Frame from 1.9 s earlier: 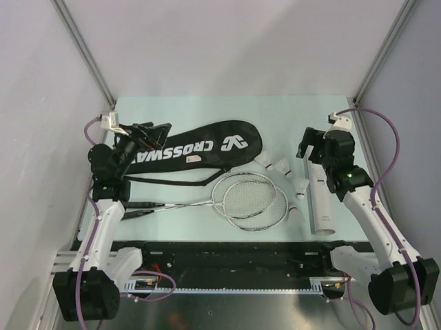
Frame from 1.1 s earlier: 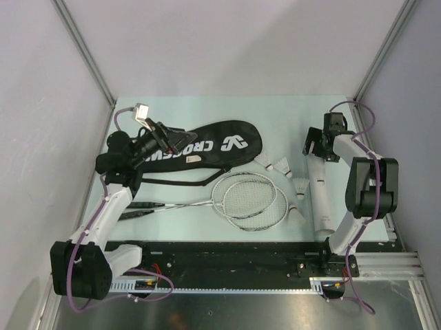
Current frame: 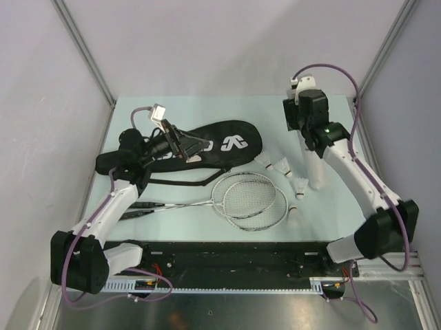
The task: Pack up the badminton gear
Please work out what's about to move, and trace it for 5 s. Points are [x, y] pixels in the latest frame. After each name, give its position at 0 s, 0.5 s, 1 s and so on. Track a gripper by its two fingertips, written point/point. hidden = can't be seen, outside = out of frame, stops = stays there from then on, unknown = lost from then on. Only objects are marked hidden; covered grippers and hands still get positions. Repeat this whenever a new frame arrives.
white shuttlecock tube: [309, 144] [257, 120] [210, 142] [204, 154] [201, 163] [203, 170] [204, 184] [204, 192] stops
clear round tube lid: hidden [272, 86] [238, 101] [237, 110] [234, 119] [233, 131] [241, 154] [247, 167] [247, 168] [247, 168] [270, 168]
white shuttlecock: [300, 188] [293, 189] [289, 190] stops
robot's left gripper: [200, 136]/[209, 142] [211, 141]/[219, 154] [190, 136]/[205, 154] [198, 142]/[213, 157] [212, 146]/[220, 157] [209, 154]/[217, 168] [217, 180]/[221, 195] stops
robot's right gripper: [294, 118]/[313, 114] [255, 110]/[272, 102] [212, 133]/[224, 127] [210, 139]/[221, 137] [212, 143]/[222, 143] [264, 138]/[277, 129] [241, 156]/[245, 150] [241, 168]/[246, 163] [239, 172]/[242, 170] [240, 170]/[240, 170] [263, 162]/[263, 162]

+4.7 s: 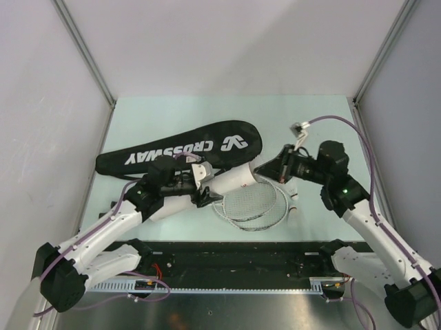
white shuttlecock tube: [202, 192] [203, 190] [205, 189] [204, 185] [202, 180] [201, 178] [203, 180] stops
clear round tube lid: [257, 167] [281, 170] [306, 172] [321, 174] [321, 174] [321, 174] [321, 174] [321, 174] [321, 174] hidden hidden
white shuttlecock: [259, 166] [259, 166] [259, 166] [259, 166] [259, 166] [260, 164] [263, 148] [266, 143] [250, 152] [243, 158] [239, 159]
robot's left gripper: [218, 180]/[223, 196] [218, 181]/[222, 196] [218, 177]/[222, 193] [217, 176]/[222, 192] [211, 166]/[218, 183] [211, 165]/[218, 182] [213, 167]/[220, 184] stops
robot's right gripper: [254, 169]/[254, 169] [276, 153]/[276, 153] [315, 165]/[316, 165] [278, 149]/[296, 153] [255, 156]/[269, 161] [259, 159]/[265, 160] [266, 140]/[266, 140] [279, 128]/[279, 128] [250, 145]/[251, 145] [243, 154]/[251, 154] [265, 143]/[280, 143]

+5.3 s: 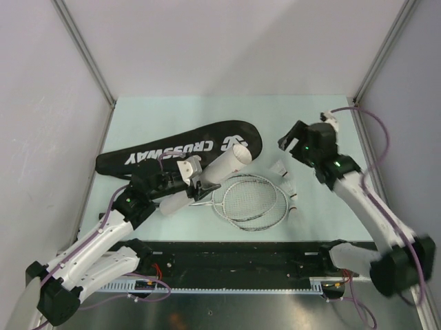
white shuttlecock: [280, 170] [280, 170] [281, 168] [282, 165] [280, 139] [265, 135] [243, 156] [237, 156] [234, 153] stops
robot's right gripper: [280, 142]/[297, 153] [273, 163]/[286, 169] [273, 159]/[287, 165] [282, 162]/[283, 162] [292, 128]/[292, 128] [262, 128]/[262, 128] [241, 152]/[244, 151] [252, 149]/[268, 147] [284, 151]/[302, 161] [285, 174]/[297, 182] [288, 182]/[294, 185]

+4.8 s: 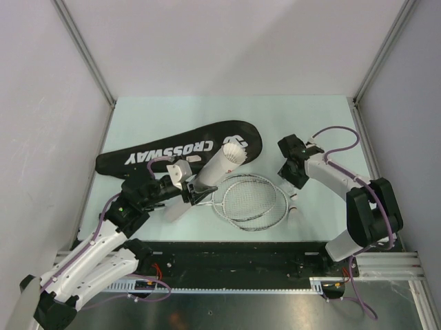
white shuttlecock tube: [205, 182] [206, 183] [206, 184] [206, 184] [204, 188] [204, 188] [205, 187] [205, 187] [205, 187] [206, 188] [207, 192]
white shuttlecock: [289, 190] [281, 177] [268, 133] [249, 144] [243, 153] [239, 158] [238, 158] [238, 158] [238, 158] [239, 160] [241, 167]
white shuttlecock: [295, 215] [295, 215] [295, 215] [295, 215] [295, 215] [295, 215] [295, 215] [295, 215] [296, 210] [281, 172] [261, 162]
robot's left gripper: [210, 170]/[218, 186] [211, 170]/[218, 186] [212, 171]/[219, 187] [213, 171]/[220, 187] [212, 175]/[219, 190] [213, 174]/[220, 190] [213, 174]/[220, 189] [213, 174]/[220, 189] [213, 173]/[219, 189] [214, 175]/[220, 191] [219, 180]/[224, 196]
robot's right gripper: [285, 178]/[295, 185] [290, 174]/[290, 174] [278, 129]/[278, 129] [256, 138]/[256, 138] [239, 153]/[242, 152] [266, 145]/[281, 143] [284, 190]/[305, 194] [290, 218]/[299, 231] [293, 212]/[293, 213] [275, 170]/[275, 170] [264, 168]/[264, 168]

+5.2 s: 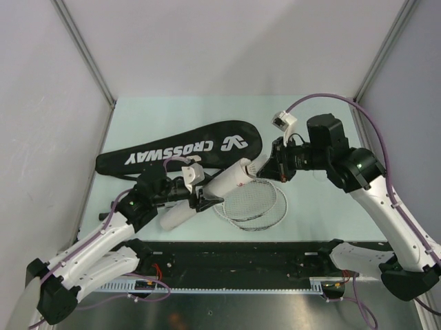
white shuttlecock tube: [207, 195] [208, 195] [202, 201] [202, 199] [204, 196] [205, 192] [206, 193] [207, 195] [209, 199] [210, 203] [210, 204]
clear round tube lid: [321, 174] [321, 174] hidden hidden hidden [321, 174] [321, 174] [315, 171] [269, 156] [254, 166] [253, 179]
white shuttlecock: [254, 168] [245, 168] hidden hidden hidden [239, 165] [239, 165] [242, 168] [246, 175] [247, 182] hidden
robot's left gripper: [220, 182]/[224, 198] [221, 184]/[225, 200] [219, 188]/[223, 203] [218, 182]/[223, 198] [216, 178]/[223, 193] [216, 179]/[222, 194] [216, 179]/[222, 195] [218, 181]/[224, 196] [222, 187]/[225, 203] [224, 192]/[226, 208] [223, 193]/[225, 210]
robot's right gripper: [257, 174]/[257, 174] [238, 178]/[245, 169] [221, 190]/[228, 183] [273, 157]/[291, 151] [311, 163]/[326, 173] [313, 173]/[319, 175] [314, 169]/[317, 170] [311, 170]/[311, 170] [269, 148]/[269, 148] [252, 171]/[252, 171] [254, 183]/[254, 183]

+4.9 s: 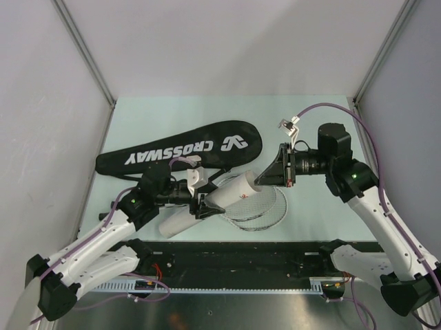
white shuttlecock tube: [209, 204] [210, 204] [209, 206] [207, 207] [208, 205] [208, 204] [212, 202] [216, 201] [221, 200] [219, 197] [215, 190]
clear round tube lid: [254, 179] [251, 179] [249, 180] [248, 182] [246, 180] [243, 180] [252, 173] [250, 171] [249, 163] [246, 160] [242, 148]
robot's left gripper: [223, 194]/[225, 210] [223, 194]/[225, 210] [222, 195]/[224, 211] [220, 196]/[223, 212] [220, 193]/[223, 209] [219, 194]/[222, 211] [221, 192]/[223, 209] [224, 191]/[226, 209] [229, 189]/[231, 206] [229, 184]/[233, 199] [219, 172]/[228, 184]
robot's right gripper: [254, 182]/[254, 182] [248, 186]/[248, 186] [246, 183]/[246, 183] [244, 186]/[244, 186] [241, 181]/[241, 181] [235, 184]/[235, 184] [248, 166]/[248, 168] [245, 169]/[245, 169] [241, 158]/[242, 158] [239, 163]/[240, 163] [263, 153]/[270, 153]

